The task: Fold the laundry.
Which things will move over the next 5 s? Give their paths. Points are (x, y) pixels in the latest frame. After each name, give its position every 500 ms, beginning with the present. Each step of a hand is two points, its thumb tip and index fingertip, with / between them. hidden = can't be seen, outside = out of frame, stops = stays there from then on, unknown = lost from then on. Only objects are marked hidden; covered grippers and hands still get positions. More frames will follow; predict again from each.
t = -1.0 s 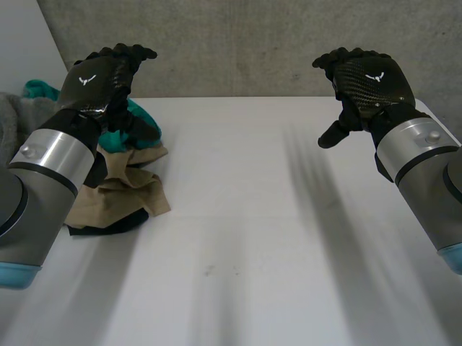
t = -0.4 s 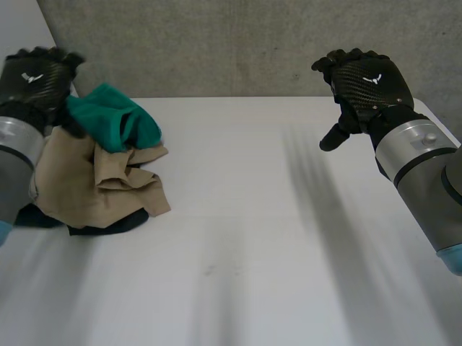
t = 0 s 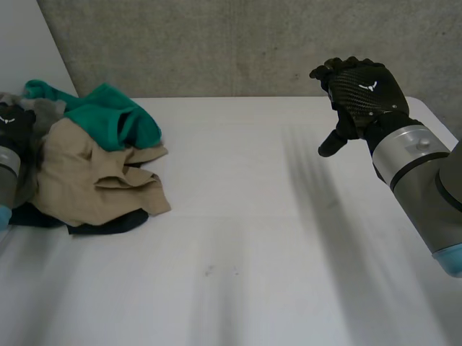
gray towel: (22, 143) (51, 101) (191, 198) (187, 197) (183, 197) (180, 195) (183, 187) (203, 180) (232, 200) (223, 196) (220, 195)
left robot hand: (35, 160)/(34, 115) (90, 47)/(83, 14) (261, 176)/(286, 90) (218, 210)/(239, 142) (174, 245)/(193, 194) (148, 255)/(164, 220) (156, 228)/(173, 201) (169, 185)/(183, 157) (190, 194)/(206, 165) (184, 216)/(208, 172) (198, 235)/(216, 202)
right robot hand: (322, 152)/(311, 76) (325, 150)/(314, 73) (346, 141)/(337, 65) (340, 185)/(322, 122) (335, 230)/(308, 179) (330, 254)/(299, 209) (329, 230)/(306, 196) (351, 191)/(334, 169) (378, 180)/(360, 156) (366, 193)/(347, 165) (365, 210)/(345, 181)

